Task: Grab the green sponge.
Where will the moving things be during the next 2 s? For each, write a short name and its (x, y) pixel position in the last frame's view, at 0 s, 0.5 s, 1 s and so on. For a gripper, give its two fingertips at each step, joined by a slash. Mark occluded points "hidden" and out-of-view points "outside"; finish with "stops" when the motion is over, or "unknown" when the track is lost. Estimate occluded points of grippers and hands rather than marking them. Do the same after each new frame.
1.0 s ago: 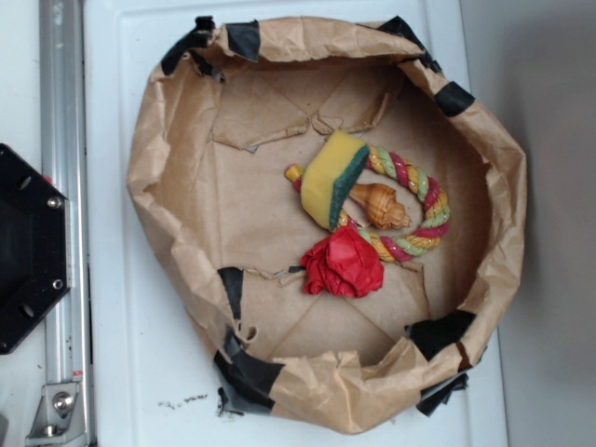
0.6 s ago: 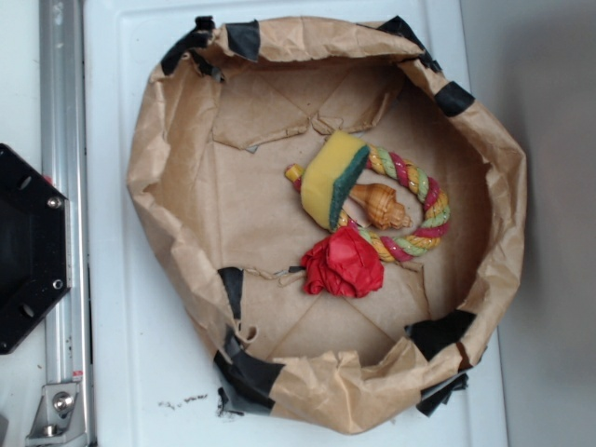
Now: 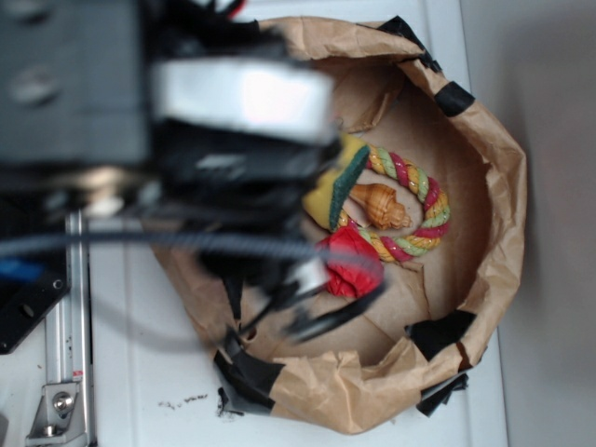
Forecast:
black robot gripper: (256, 98)/(270, 237) (303, 121)/(344, 203) (284, 144)/(352, 203) (304, 158)/(351, 197) (327, 162)/(359, 186)

